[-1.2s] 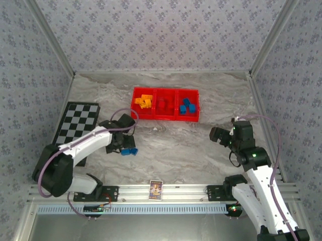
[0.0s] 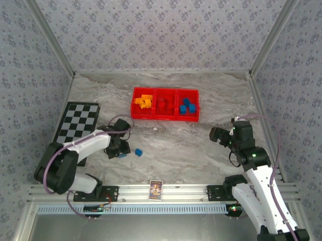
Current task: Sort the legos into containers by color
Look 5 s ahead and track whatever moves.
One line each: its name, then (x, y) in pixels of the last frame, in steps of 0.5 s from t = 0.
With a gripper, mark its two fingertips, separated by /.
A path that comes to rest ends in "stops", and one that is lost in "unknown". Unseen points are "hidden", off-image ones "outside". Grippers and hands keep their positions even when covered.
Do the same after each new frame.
blue lego brick: (122, 155) (125, 151) hidden hidden hidden (192, 112) stops
robot's left gripper: (116, 155)/(126, 152) (121, 150)/(127, 148) (149, 105)/(155, 103) (181, 98)/(187, 98) (187, 101)/(193, 101) (183, 99)/(196, 101) (156, 96)/(175, 101) (125, 139)/(142, 140) (126, 146)/(142, 152) (130, 151)/(141, 156) (132, 151)/(141, 155)

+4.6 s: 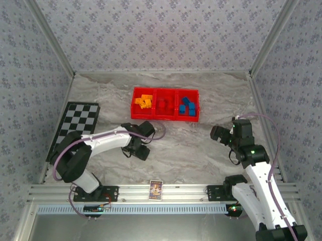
robot's left gripper: (131, 150)/(142, 156) (133, 151)/(141, 154) (134, 148)/(139, 150) (136, 128)/(141, 129) (170, 90)/(175, 90) (185, 90)/(189, 90) (183, 89)/(193, 90) (172, 87)/(184, 89) (126, 106)/(142, 109) (98, 122)/(117, 122) (83, 123)/(102, 119)
robot's right gripper: (215, 130)/(233, 137) (215, 131)/(233, 137) (215, 131)/(233, 137) (216, 130)/(234, 137) (216, 131)/(234, 137) (218, 131)/(236, 138) (218, 131)/(236, 138) (218, 131)/(236, 138) (222, 127)/(240, 135) (216, 118)/(234, 120) (216, 117)/(234, 118)

